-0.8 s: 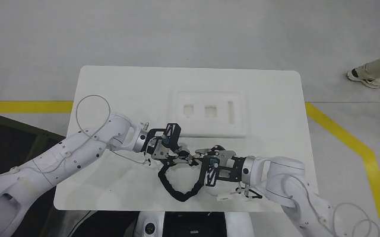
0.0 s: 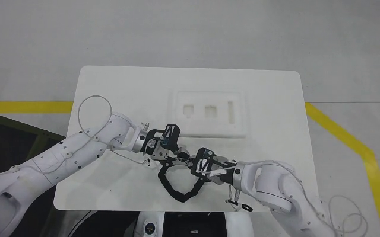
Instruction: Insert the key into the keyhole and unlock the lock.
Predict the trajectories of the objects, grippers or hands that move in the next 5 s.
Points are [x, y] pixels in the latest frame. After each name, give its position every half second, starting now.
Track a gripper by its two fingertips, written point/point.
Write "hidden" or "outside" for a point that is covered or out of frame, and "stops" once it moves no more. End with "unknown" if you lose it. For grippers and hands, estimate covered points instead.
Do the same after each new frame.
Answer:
black fabric-covered chain lock: [182, 177] [182, 176] [181, 176] [181, 173] [180, 171] [180, 169] [180, 165] [180, 162] [179, 157] stops
small silver key: [192, 162] [190, 161] [189, 161] [188, 152] [188, 148] [183, 145] [175, 138] [170, 130] [167, 122] [169, 123] [171, 124]
robot's left gripper: [189, 158]/[189, 160] [188, 158]/[187, 159] [186, 156]/[186, 158] [183, 151]/[183, 152] [181, 149]/[181, 150] [181, 147]/[181, 149] [171, 140]/[171, 141] [160, 132]/[161, 133] [158, 124]/[159, 128] [155, 103]/[165, 135] [127, 69]/[144, 109]
robot's right gripper: [188, 163]/[189, 163] [187, 161]/[187, 161] [186, 162]/[187, 161] [178, 173]/[197, 144] [177, 173]/[198, 143] [182, 155]/[182, 155] [194, 149]/[194, 148] [193, 159]/[204, 148] [190, 164]/[212, 138] [197, 161]/[223, 128] [239, 115]/[273, 91]

